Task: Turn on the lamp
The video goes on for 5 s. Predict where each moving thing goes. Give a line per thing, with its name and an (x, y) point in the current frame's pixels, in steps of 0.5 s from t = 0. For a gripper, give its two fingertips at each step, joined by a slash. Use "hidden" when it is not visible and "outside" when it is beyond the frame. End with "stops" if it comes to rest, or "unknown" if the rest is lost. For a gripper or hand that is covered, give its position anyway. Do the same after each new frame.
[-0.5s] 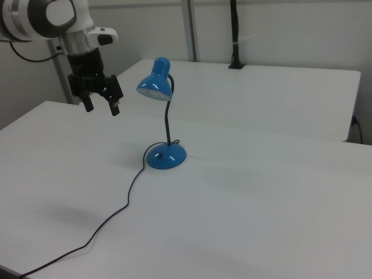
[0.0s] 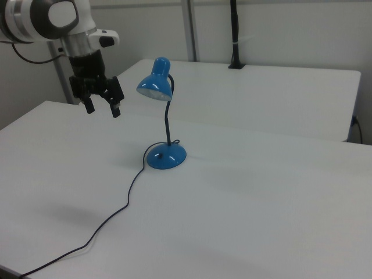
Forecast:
gripper: (117, 116)/(93, 113) (115, 119)/(98, 116) (108, 120)/(108, 120) (114, 126)/(113, 126) (143, 142)/(143, 142) (153, 150)/(153, 150) (161, 152)/(160, 152) (162, 153)/(161, 153) stops

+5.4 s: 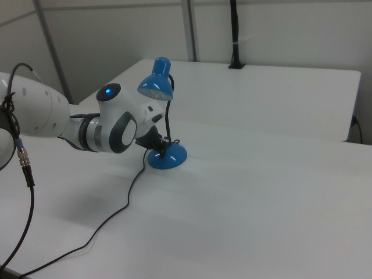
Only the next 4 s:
gripper: (164, 153)/(164, 153) (164, 153)/(164, 153) (164, 153)/(164, 153) (166, 151)/(166, 151) (163, 152)/(163, 152) (150, 156)/(149, 156) (132, 140)/(130, 140) (127, 122)/(117, 122) (133, 116)/(108, 115)

